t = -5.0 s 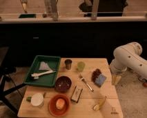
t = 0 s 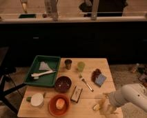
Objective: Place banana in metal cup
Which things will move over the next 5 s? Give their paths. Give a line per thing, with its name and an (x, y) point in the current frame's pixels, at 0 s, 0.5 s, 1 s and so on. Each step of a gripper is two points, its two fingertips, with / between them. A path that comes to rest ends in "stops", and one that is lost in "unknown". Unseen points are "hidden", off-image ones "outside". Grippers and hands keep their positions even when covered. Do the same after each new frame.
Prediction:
yellow banana: (100, 104) (99, 103) (98, 103) (97, 102) (96, 102) (95, 101) (94, 101) (93, 100) (92, 100) (91, 99) (90, 98)
robot's right gripper: (107, 113)/(103, 94) (106, 114)/(102, 95) (106, 114)/(102, 96) (106, 115)/(102, 97) (106, 116)/(102, 97) (106, 117)/(102, 98) (106, 117)/(102, 100) (105, 115)/(103, 104) (104, 109)/(103, 107) (102, 106)/(102, 104) (98, 100)/(98, 99)

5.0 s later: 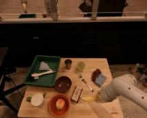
yellow banana: (90, 98) (86, 96) (83, 94) (79, 92) (76, 90) (72, 88) (69, 86) (65, 84) (62, 82) (58, 80) (54, 78)
robot's right gripper: (98, 100)/(98, 99) (92, 95)/(92, 94) (87, 91)/(87, 90) (82, 85)/(82, 84) (79, 82)/(78, 80) (76, 78)/(75, 77) (73, 75)/(73, 74) (70, 73)/(70, 72) (69, 71)/(68, 70) (64, 74)/(64, 73) (61, 77)/(61, 76)

